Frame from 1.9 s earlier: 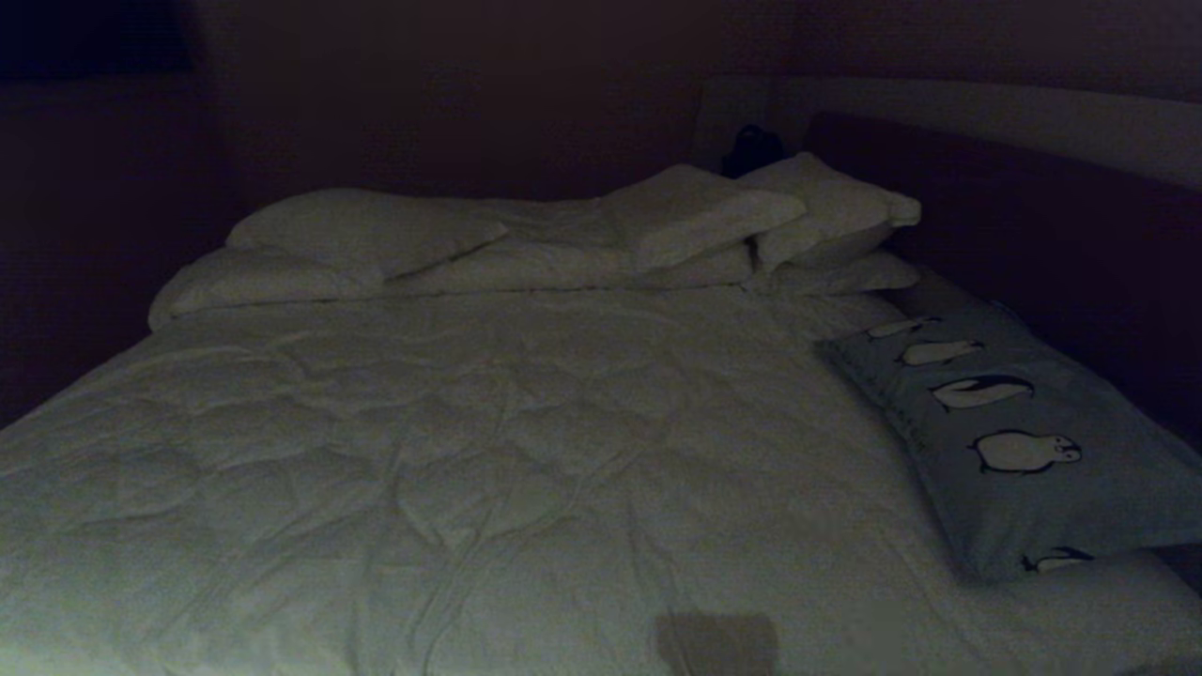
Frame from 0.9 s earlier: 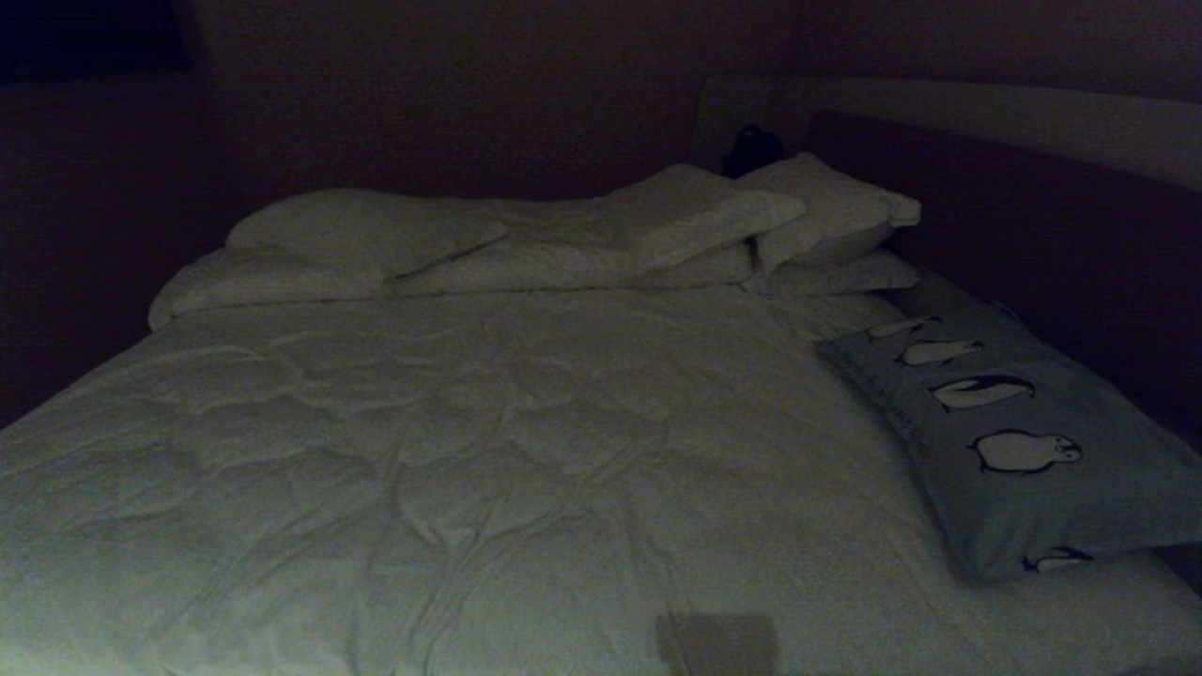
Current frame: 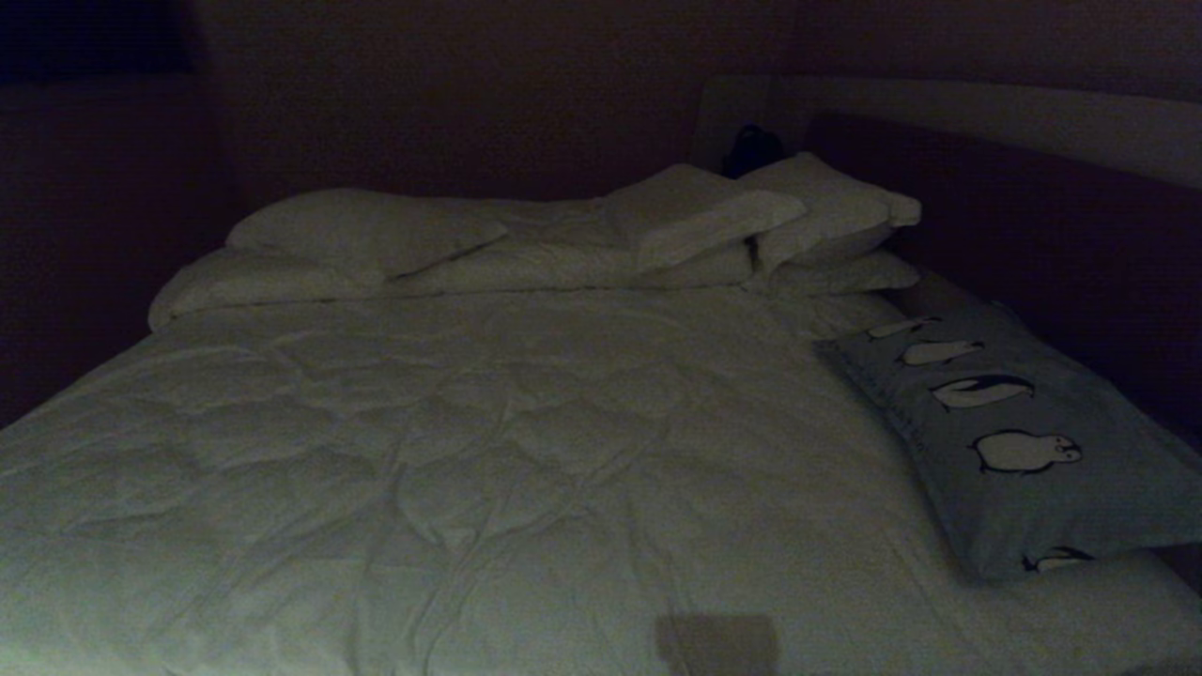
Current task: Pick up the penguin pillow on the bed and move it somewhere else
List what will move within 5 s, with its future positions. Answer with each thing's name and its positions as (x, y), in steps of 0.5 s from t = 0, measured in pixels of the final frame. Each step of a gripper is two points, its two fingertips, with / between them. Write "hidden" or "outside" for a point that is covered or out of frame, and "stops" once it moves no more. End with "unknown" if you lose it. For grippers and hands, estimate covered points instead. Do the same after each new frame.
robot's right gripper: outside outside outside (1196, 481)/(1196, 481) (1102, 341)/(1102, 341) (1076, 306)/(1076, 306) (1069, 325)/(1070, 325) (1069, 349)/(1069, 349) (1044, 355)/(1089, 370) (1074, 348)/(1148, 367) (1098, 360)/(1185, 378)

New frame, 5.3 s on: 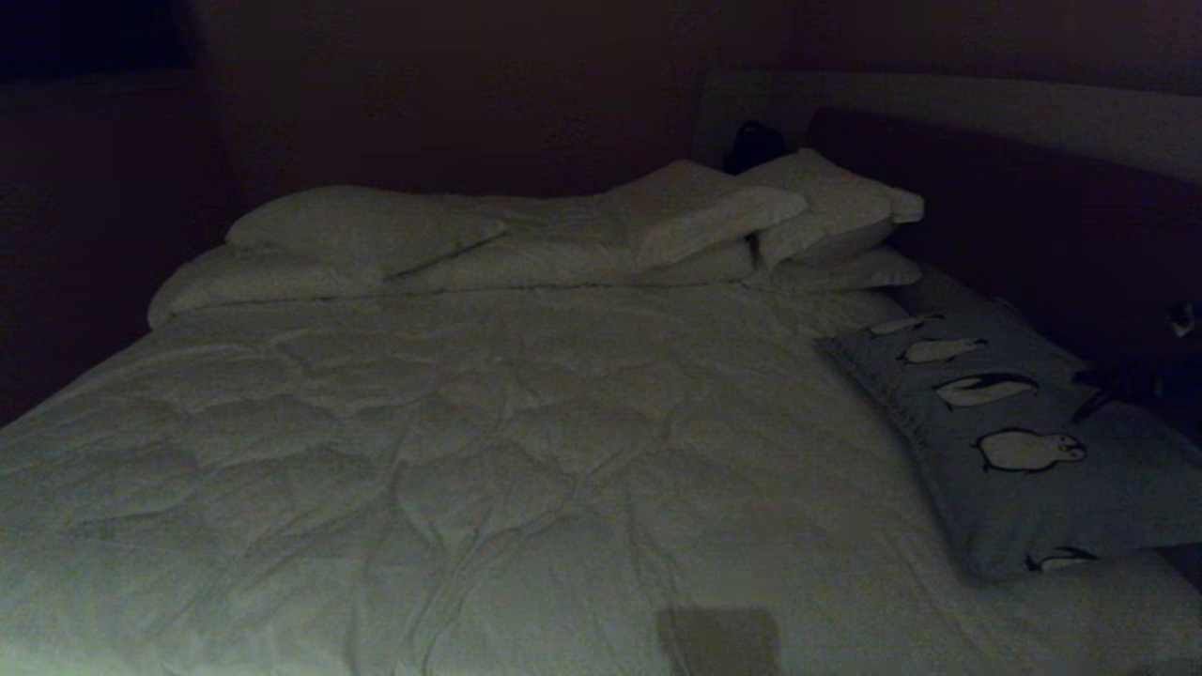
blue penguin pillow: (1018, 438) (1019, 439) (1020, 441) (1023, 440) (1018, 435) (1025, 416) (1020, 389) (1007, 353) (1001, 320) (996, 303) (993, 303)
robot's right gripper: (1083, 371)/(1167, 389) (1048, 402)/(1123, 423) (1029, 433)/(1100, 454) (1050, 432)/(1087, 443) (1079, 411)/(1079, 411) (1088, 371)/(1088, 371) (1071, 324)/(1071, 324) (1051, 276)/(1052, 276) (1065, 227)/(1066, 227) (1054, 214)/(1054, 214) (1045, 211)/(1045, 211)

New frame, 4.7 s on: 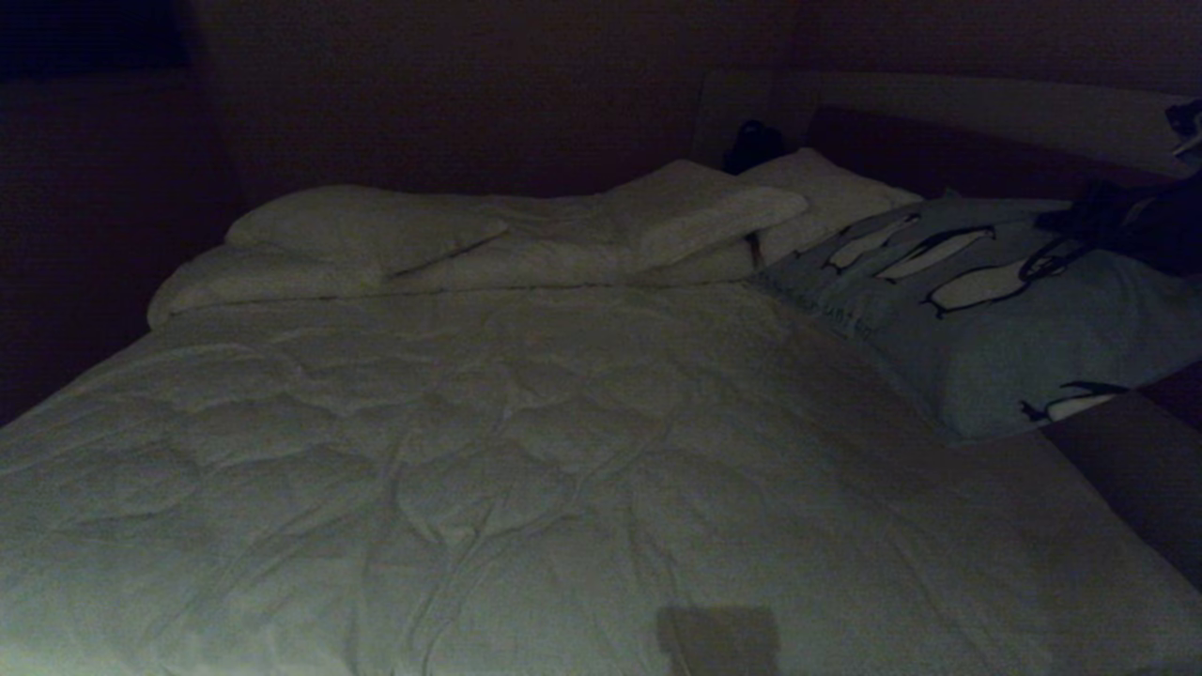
blue penguin pillow: (994, 304) (992, 302) (984, 310) (975, 317) (960, 324) (939, 328) (908, 326) (885, 326) (871, 327) (861, 327) (843, 330)
robot's right gripper: (1049, 213)/(1049, 214) (1045, 210)/(1046, 210) (1038, 221)/(1038, 221) (1020, 227)/(1020, 227) (995, 234)/(996, 235) (972, 237)/(972, 237) (938, 234)/(938, 234) (918, 234)/(918, 234) (905, 232)/(905, 232) (896, 231)/(896, 231) (885, 229)/(885, 229)

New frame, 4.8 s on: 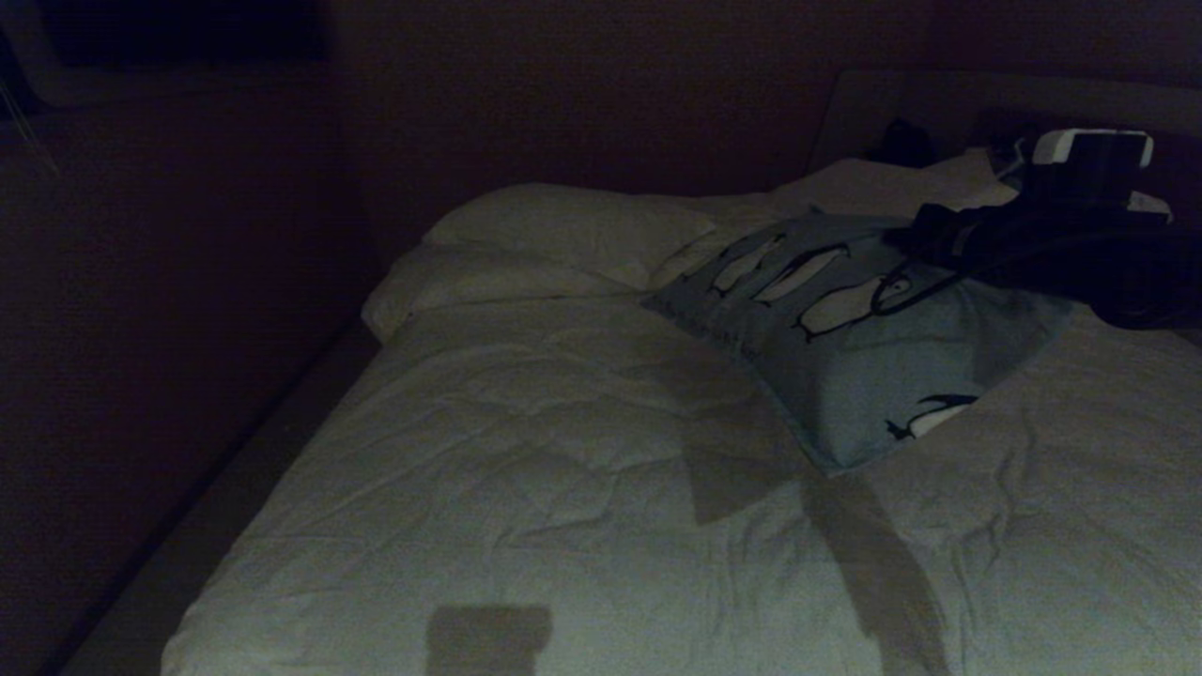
blue penguin pillow: (856, 327) (823, 334) (789, 342) (701, 369) (650, 411) (646, 455) (655, 466) (664, 468) stops
robot's right gripper: (892, 230)/(893, 230) (870, 229)/(870, 230) (820, 236)/(820, 236) (741, 262)/(742, 262) (683, 309)/(684, 309) (680, 389)/(680, 389) (687, 429)/(704, 425) (691, 392)/(741, 383) (759, 311)/(831, 307) (949, 263)/(1033, 272) (1090, 277)/(1092, 277)

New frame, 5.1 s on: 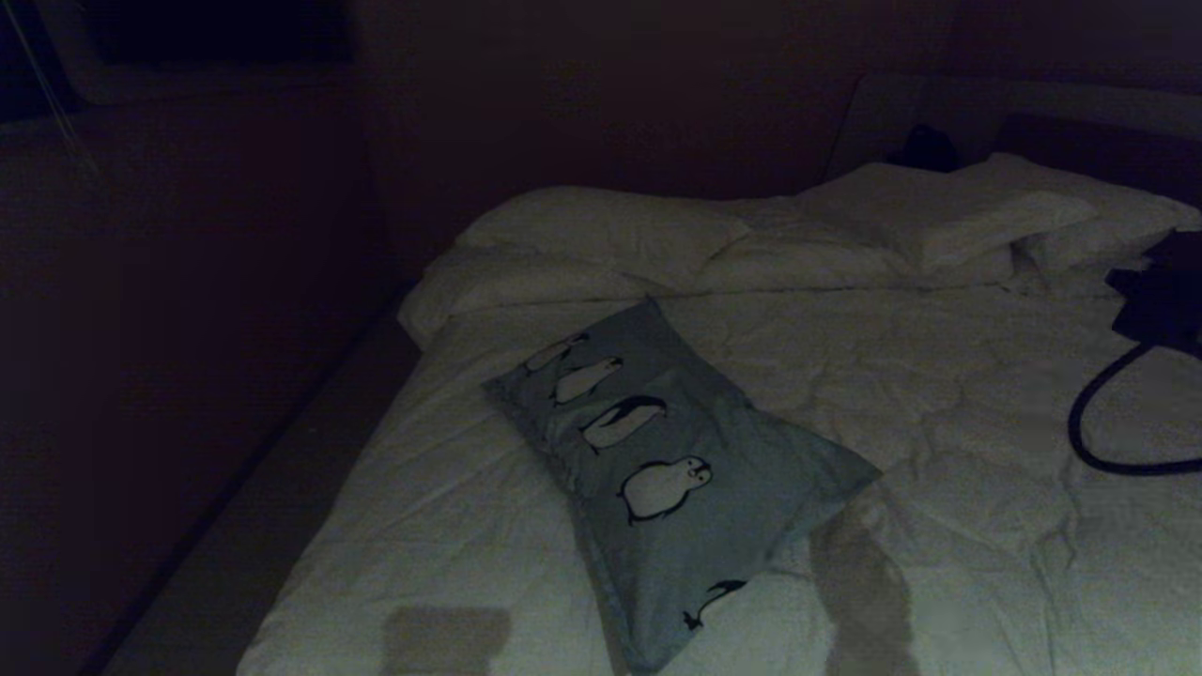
robot's right gripper: (1122, 278)/(1122, 278) outside outside outside outside outside outside outside outside outside outside

